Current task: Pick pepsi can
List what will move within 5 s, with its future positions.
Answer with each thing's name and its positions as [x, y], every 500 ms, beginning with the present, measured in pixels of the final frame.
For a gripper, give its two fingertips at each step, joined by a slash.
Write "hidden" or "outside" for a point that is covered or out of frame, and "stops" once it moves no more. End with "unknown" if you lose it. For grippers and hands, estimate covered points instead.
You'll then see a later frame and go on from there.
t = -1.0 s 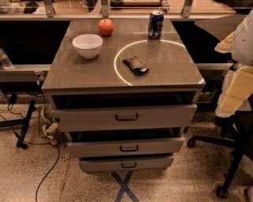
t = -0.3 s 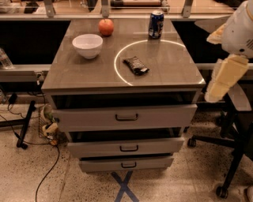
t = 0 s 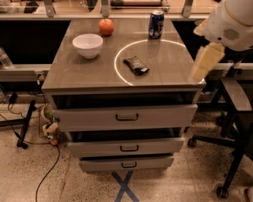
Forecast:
black office chair: [234, 130] [234, 130] [234, 130] [234, 130] [234, 130] [235, 132] [236, 135] [237, 136] stops
robot gripper: [195, 80]/[195, 32] [170, 51]/[182, 11] [165, 41]/[182, 2] [163, 40]/[183, 4] [157, 40]/[183, 13] [150, 36]/[176, 17] [147, 32]/[172, 18] [143, 31]/[166, 18] [138, 30]/[162, 18] [136, 29]/[163, 18] [140, 26]/[165, 19]

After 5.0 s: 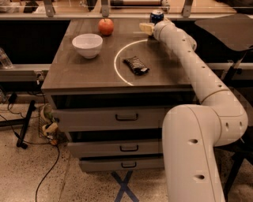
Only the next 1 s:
blue pepsi can: [156, 24] [158, 21] [160, 18]
robot gripper: [140, 26]/[165, 19] [146, 23]/[167, 16] [151, 19]/[170, 13]

